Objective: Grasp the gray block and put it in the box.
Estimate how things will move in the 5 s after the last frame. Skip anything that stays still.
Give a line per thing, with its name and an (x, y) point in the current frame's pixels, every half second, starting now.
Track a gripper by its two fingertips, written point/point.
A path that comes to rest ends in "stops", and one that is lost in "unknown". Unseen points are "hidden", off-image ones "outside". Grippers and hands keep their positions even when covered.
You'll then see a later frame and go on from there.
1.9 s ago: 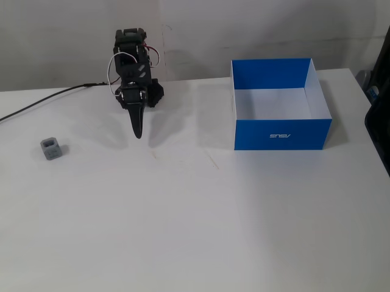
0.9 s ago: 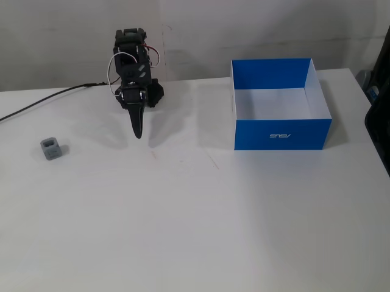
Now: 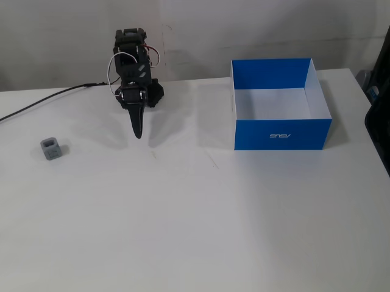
black robot gripper: (139, 138)/(139, 136) (139, 138)/(139, 136) (139, 138)/(139, 136) (133, 133)/(133, 131) (117, 131)/(119, 129) (97, 132)/(101, 131) (78, 132)/(82, 132) (61, 132)/(72, 132) (45, 134)/(65, 133) (37, 141)/(61, 137) (35, 148)/(60, 143)

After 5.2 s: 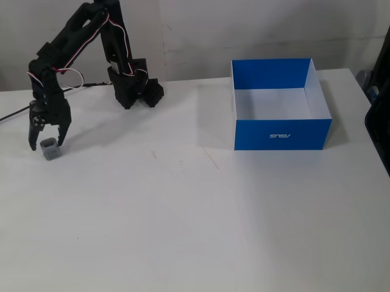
gray block: (51, 148) (49, 149) (52, 148) (80, 139) (120, 125) (204, 91) (255, 73) (270, 68) (272, 93) (275, 95) (276, 96)
black robot gripper: (34, 150)/(60, 145) (38, 152)/(58, 148) (41, 153)/(61, 147) (72, 144)/(88, 136) (116, 128)/(127, 120) (206, 93)/(202, 87) (263, 71)/(249, 69) (284, 57)/(261, 60) (282, 57)/(259, 61) (250, 67)/(244, 67) (193, 80)/(192, 79)

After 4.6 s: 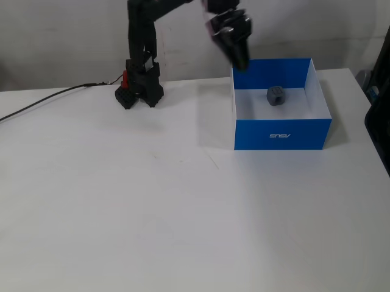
black robot gripper: (244, 69)/(241, 69) (181, 83)/(180, 81) (134, 99)/(135, 98) (112, 121)/(113, 120) (109, 127)/(111, 126) (113, 132)/(114, 130) (116, 136)/(117, 135) (120, 138)/(121, 136) (124, 139)/(125, 137) stops

